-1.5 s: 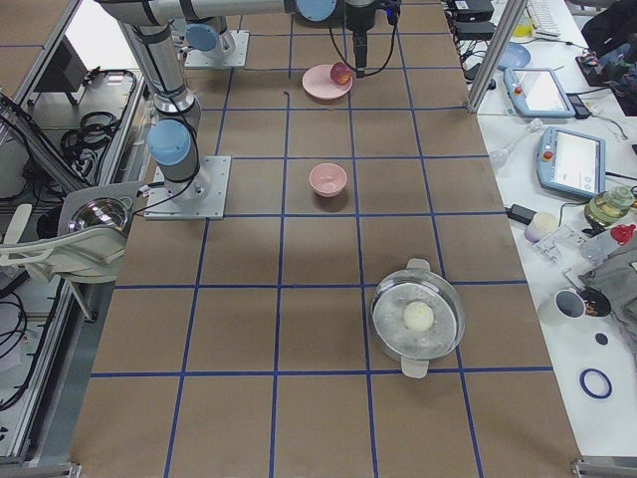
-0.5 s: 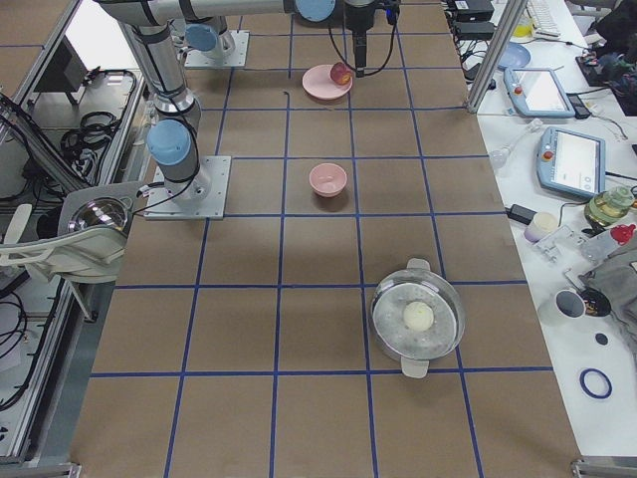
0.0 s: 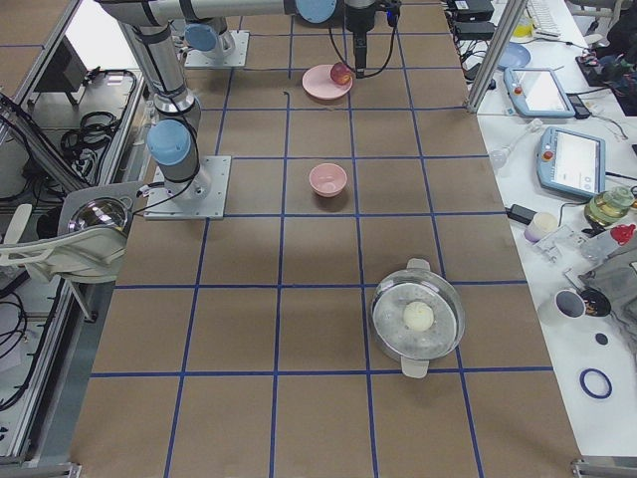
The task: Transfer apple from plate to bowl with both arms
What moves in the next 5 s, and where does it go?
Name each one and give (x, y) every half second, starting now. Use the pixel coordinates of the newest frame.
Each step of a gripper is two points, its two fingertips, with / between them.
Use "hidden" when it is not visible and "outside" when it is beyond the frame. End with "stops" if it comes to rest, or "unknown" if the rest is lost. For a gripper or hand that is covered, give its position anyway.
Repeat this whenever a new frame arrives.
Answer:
red apple: (340, 74) (340, 74) (340, 74) (340, 74) (340, 74) (340, 74) (340, 74) (341, 72) (343, 67) (344, 62) (345, 53)
small pink bowl: (327, 179) (327, 179) (327, 179) (327, 179) (327, 179) (327, 180) (327, 181) (331, 176) (340, 164) (346, 150) (339, 132)
right gripper: (360, 78)/(360, 72) (361, 79)/(361, 73) (362, 80)/(362, 74) (360, 97)/(360, 91) (354, 129)/(354, 121) (346, 158)/(346, 150) (336, 184)/(336, 177) (333, 195)/(333, 189) (342, 182)/(342, 177) (347, 168)/(347, 164) (340, 147)/(340, 143)
left gripper: outside outside outside outside outside outside outside (352, 76)/(336, 66) (353, 73)/(339, 63) (353, 68)/(341, 58) (353, 59)/(344, 49)

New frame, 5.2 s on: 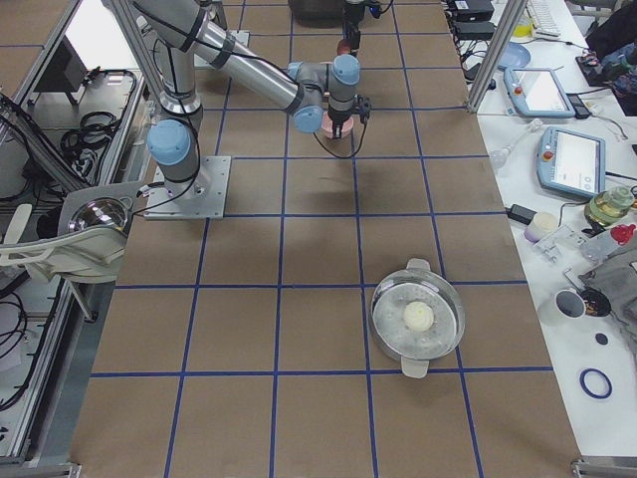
red apple: (345, 49) hidden hidden hidden (340, 105) (337, 117) (335, 123) stops
right gripper: (337, 138)/(337, 134) (346, 134)/(346, 128) (354, 128)/(354, 120) (352, 103)/(352, 96) (352, 81)/(352, 75) (361, 74)/(361, 68) stops
left gripper: (353, 55)/(345, 45) outside outside outside (348, 112)/(343, 101) (345, 122)/(340, 111) (342, 127)/(339, 116) (345, 116)/(342, 105) (349, 97)/(347, 86) outside outside

